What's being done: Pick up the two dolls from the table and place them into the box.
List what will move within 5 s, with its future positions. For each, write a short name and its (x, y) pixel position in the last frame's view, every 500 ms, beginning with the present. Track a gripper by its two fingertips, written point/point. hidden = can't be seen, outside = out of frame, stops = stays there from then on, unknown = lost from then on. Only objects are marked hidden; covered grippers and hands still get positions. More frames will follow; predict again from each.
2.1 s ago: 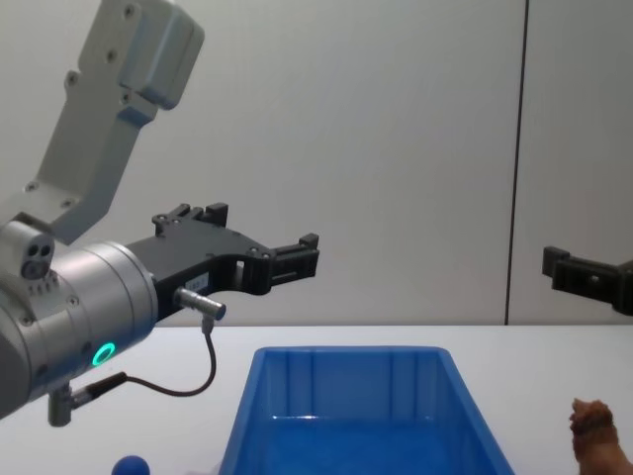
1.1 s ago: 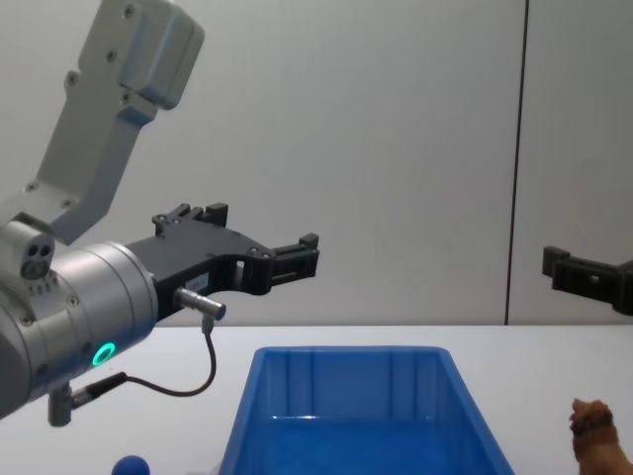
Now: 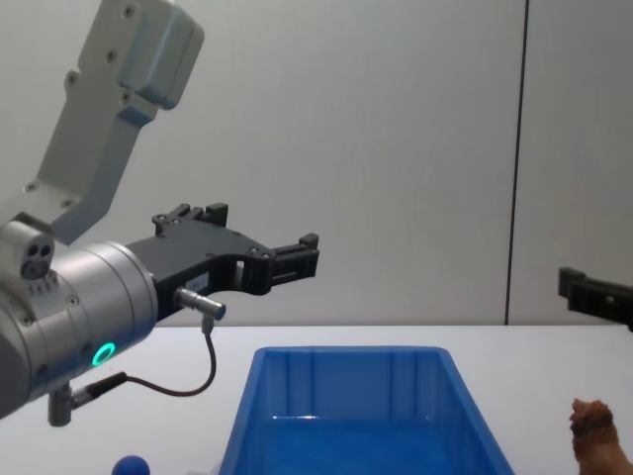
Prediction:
pink pig figurine: hidden hidden hidden hidden hidden hidden hidden (593, 318) (488, 336) (410, 450) hidden
right gripper: (565, 280)/(631, 262) (610, 327)/(631, 309) outside outside outside outside outside (579, 339)/(611, 328) (476, 331)/(512, 320) (413, 344)/(464, 331) (419, 345)/(497, 328)

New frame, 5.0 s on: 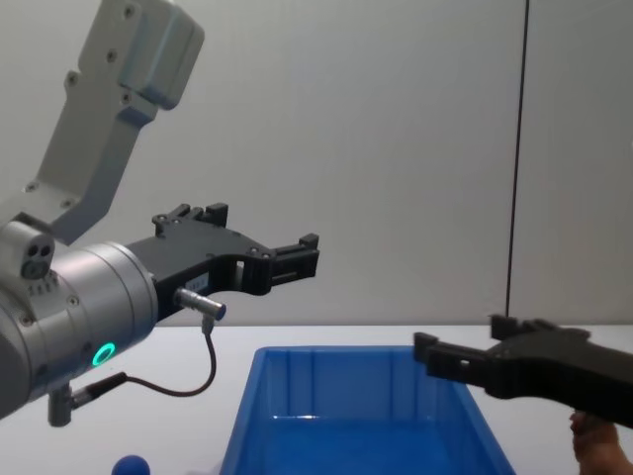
brown dog figurine: (599, 446) (599, 446) (599, 446) (599, 446) (600, 446) (591, 434) (538, 422) (446, 434) (353, 446) (315, 451) (315, 451)
right gripper: (419, 345)/(497, 328) (492, 345)/(579, 326) (549, 382)/(631, 361) (583, 445)/(631, 425) (600, 473)/(631, 461) outside (551, 428)/(597, 416) (500, 391)/(559, 377) (450, 354)/(521, 338) (469, 339)/(551, 323) (534, 337)/(627, 323)

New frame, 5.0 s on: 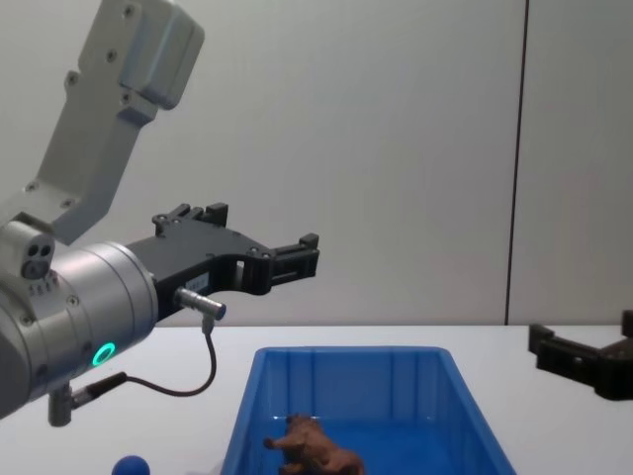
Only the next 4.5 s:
blue rounded toy: (131, 469) (131, 469) (131, 469) (131, 469) hidden (131, 469) (131, 465) (151, 412) (206, 336) (248, 293)
left gripper: (220, 211)/(312, 242) (184, 238)/(276, 269) (146, 274)/(237, 304) (107, 345)/(198, 373) (97, 404)/(184, 431) (108, 445)/(171, 465) (116, 451)/(158, 463) (134, 388)/(169, 398) (187, 308)/(221, 316) (229, 266)/(261, 272)
right gripper: (534, 337)/(627, 323) (551, 337)/(630, 323) (565, 337)/(631, 323) stops

